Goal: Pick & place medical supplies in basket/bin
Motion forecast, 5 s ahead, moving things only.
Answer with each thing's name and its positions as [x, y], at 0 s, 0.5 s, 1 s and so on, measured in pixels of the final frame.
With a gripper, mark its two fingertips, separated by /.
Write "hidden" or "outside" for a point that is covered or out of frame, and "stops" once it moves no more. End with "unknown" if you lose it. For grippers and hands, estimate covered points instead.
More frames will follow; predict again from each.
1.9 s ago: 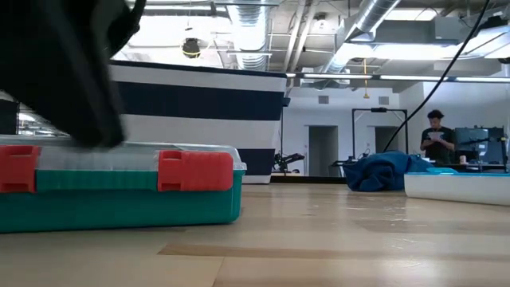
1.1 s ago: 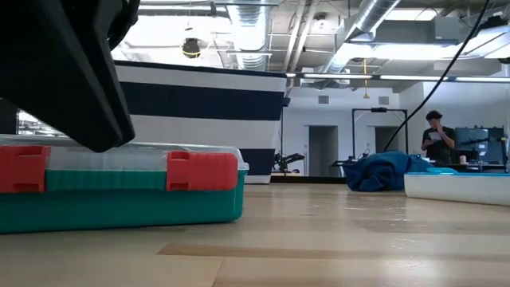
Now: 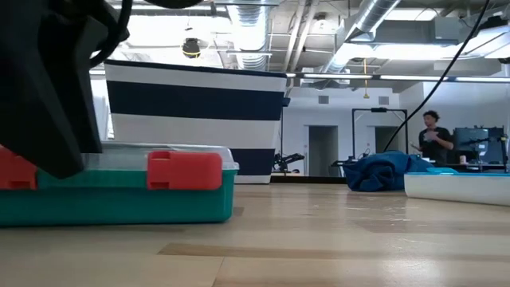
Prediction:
green case with red latches: [97, 183] [146, 183] [181, 52] [196, 22] [197, 59] hidden hidden hidden hidden hidden hidden
robot's left gripper: [90, 165]/[72, 174] [138, 180]/[129, 188] [195, 56]/[195, 56] outside [212, 51]/[212, 52] [245, 119]/[245, 119] [237, 128]/[240, 130] [239, 108]/[244, 109] [233, 82]/[237, 83] [225, 31]/[230, 29] outside
robot's right gripper: outside outside outside outside outside outside outside outside outside outside [480, 23]/[468, 35]

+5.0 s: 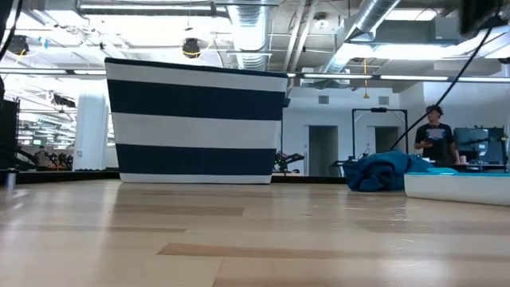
white case with blue lid: [474, 187] [474, 187] [459, 187] [444, 188] [433, 189] [435, 190] [437, 190] [430, 190] [424, 190] stops
robot's left gripper: outside [218, 5]/[222, 2] [284, 48]/[287, 31] [320, 8]/outside [333, 13]/outside [420, 83]/[438, 70] [418, 138]/[419, 138] [371, 173]/[371, 173] [368, 170]/[368, 170] [349, 156]/[349, 156] [353, 155]/[353, 155]
robot's right gripper: [480, 23]/[468, 35] outside outside [479, 162]/[493, 172] [377, 157]/[387, 167] [415, 97]/[422, 106] [436, 73]/[442, 85] [439, 78]/[445, 89] [435, 80]/[442, 91] [452, 135]/[456, 135] [454, 145]/[458, 145]

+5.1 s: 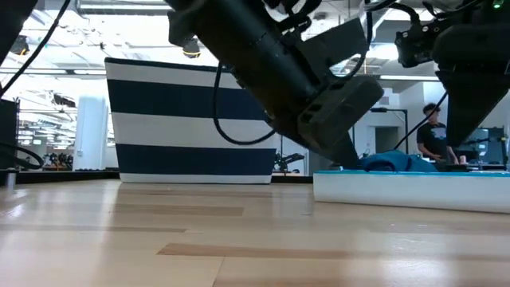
white case with blue lid: [421, 190] [407, 189] [393, 189] [393, 189] [393, 189] [350, 186] [306, 184] [280, 183] [278, 183] [278, 183] [286, 184]
robot's left gripper: [359, 163]/[359, 163] [352, 171]/[352, 171] [342, 103]/[342, 103] [406, 132]/[407, 132] [364, 123]/[364, 123] [351, 102]/[351, 102] [290, 114]/[290, 114] [326, 125]/[326, 125] [249, 166]/[249, 166] [228, 188]/[228, 188] [240, 187]/[240, 187]
robot's right gripper: [453, 146]/[456, 146] [451, 145]/[453, 146] [461, 143]/[462, 147] [480, 142]/[479, 148] outside [425, 182]/[425, 179] [372, 151]/[373, 157] [330, 108]/[337, 110] [303, 158]/[313, 163] [297, 159]/[308, 169] [304, 146]/[313, 163]

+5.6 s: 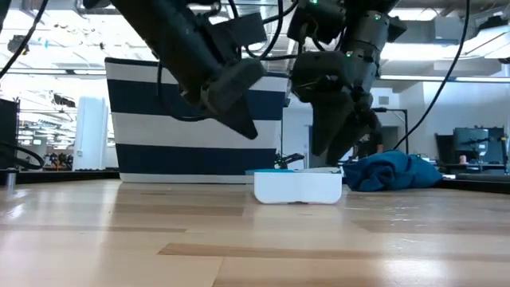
white case with blue lid: [295, 185] [295, 185] [295, 185] [289, 185] [283, 185] [278, 184] [277, 180] [277, 169] [275, 183] [259, 179] [256, 163]
robot's left gripper: [257, 135]/[257, 135] [271, 118]/[271, 118] [289, 138]/[289, 138] [263, 167]/[263, 167] [240, 184]/[240, 184] [233, 187]/[233, 187] [231, 188]/[231, 188] [227, 191]/[227, 191] [232, 188]/[232, 188] [231, 190]/[231, 190] [225, 194]/[225, 194]
robot's right gripper: [317, 153]/[328, 163] [352, 66]/[363, 82] [355, 115]/[365, 135] [325, 162]/[339, 180] [289, 166]/[305, 185] [287, 163]/[304, 183] [281, 157]/[298, 177] [278, 147]/[295, 172] [275, 165]/[293, 188] [239, 158]/[255, 183] [237, 148]/[254, 178]

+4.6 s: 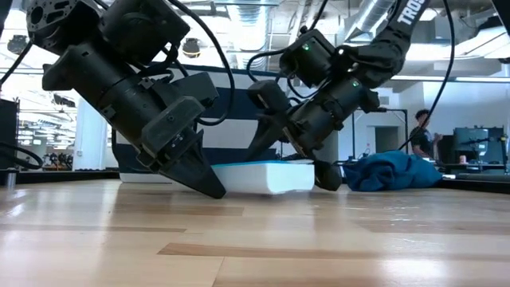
white case with blue lid: [255, 177] [256, 159] [256, 135] [255, 83] [254, 32] hidden hidden hidden hidden hidden hidden
robot's left gripper: [230, 191]/[230, 191] [223, 193]/[223, 193] [225, 193]/[225, 193] [184, 46]/[184, 46] outside outside outside outside outside outside outside
robot's right gripper: [242, 161]/[260, 187] [234, 123]/[248, 159] [236, 137]/[246, 160] [230, 44]/[234, 77] outside [222, 53]/[229, 65] [200, 108]/[208, 117] [193, 104]/[204, 119] [207, 15]/[211, 37] outside outside

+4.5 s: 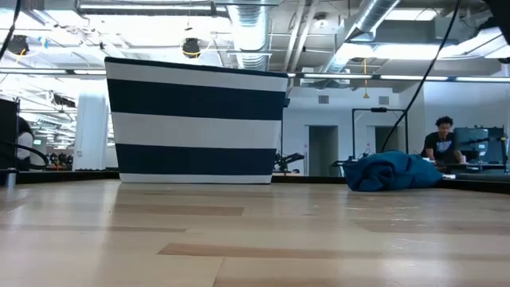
robot's left gripper: outside outside [77, 51]/[77, 51] outside outside outside outside outside outside [61, 88]/[61, 88] outside

